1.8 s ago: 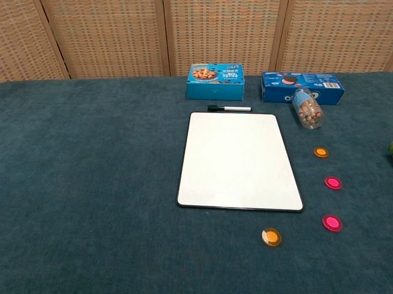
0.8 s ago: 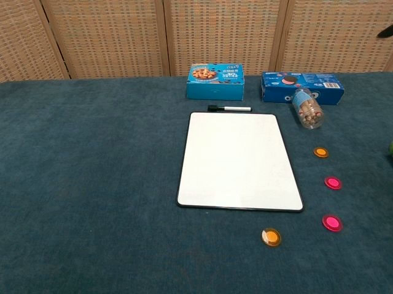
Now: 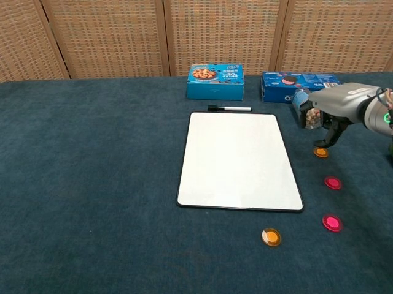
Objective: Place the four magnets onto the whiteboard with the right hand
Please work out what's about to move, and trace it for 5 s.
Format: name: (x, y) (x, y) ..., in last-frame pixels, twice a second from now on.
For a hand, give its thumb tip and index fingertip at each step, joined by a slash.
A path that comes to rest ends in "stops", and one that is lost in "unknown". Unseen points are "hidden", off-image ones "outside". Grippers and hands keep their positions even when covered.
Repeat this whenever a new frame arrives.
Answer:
orange round magnet: (321, 152) (321, 152) (321, 152) (321, 152) (324, 153) (269, 141) (224, 137) (207, 155) stops
grey robot hand: (315, 144)/(303, 127) (319, 150)/(309, 136) (318, 157)/(310, 143) (319, 160)/(309, 148) (320, 160)/(317, 149) (266, 149)/(263, 137) (224, 146)/(215, 127) (235, 158)/(213, 122) (320, 156)/(303, 134) (342, 184)/(327, 162) (334, 191)/(319, 172)

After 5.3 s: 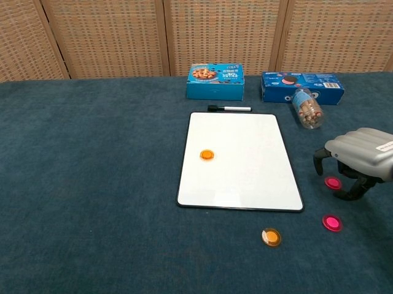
pink round magnet: (333, 183) (333, 183) (330, 180) (300, 157) (255, 130) (253, 145) stops
grey robot hand: (334, 193)/(320, 175) (335, 191)/(323, 177) (333, 189)/(324, 174) (304, 166)/(295, 151) (265, 136)/(255, 119) (298, 140)/(277, 110) (363, 193)/(341, 165) (347, 224)/(325, 196) (337, 231)/(316, 204) (335, 236)/(314, 211) (334, 234)/(317, 214)

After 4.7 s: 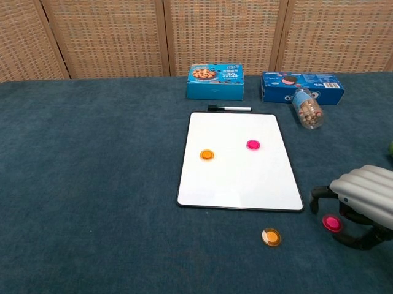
pink round magnet: (332, 222) (332, 222) (332, 222) (318, 198) (292, 164) (263, 149) (251, 155) (249, 160) stops
grey robot hand: (334, 236)/(314, 213) (335, 233)/(318, 214) (336, 232)/(321, 215) (321, 208)/(310, 190) (292, 174)/(285, 157) (262, 159)/(257, 144) (258, 163)/(248, 144) (281, 208)/(263, 181) (290, 241)/(268, 213) (282, 249)/(261, 222) (282, 251)/(261, 226)

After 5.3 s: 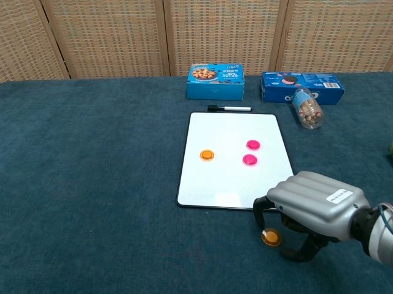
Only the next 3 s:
orange round magnet: (271, 237) (272, 244) (263, 229) (232, 186) (214, 170) (209, 173) (208, 171)
grey robot hand: (282, 252)/(262, 228) (278, 255)/(266, 235) (268, 239)/(258, 219) (236, 196)/(229, 178) (217, 179)/(213, 163) (211, 181)/(207, 166) (209, 179)/(206, 165)

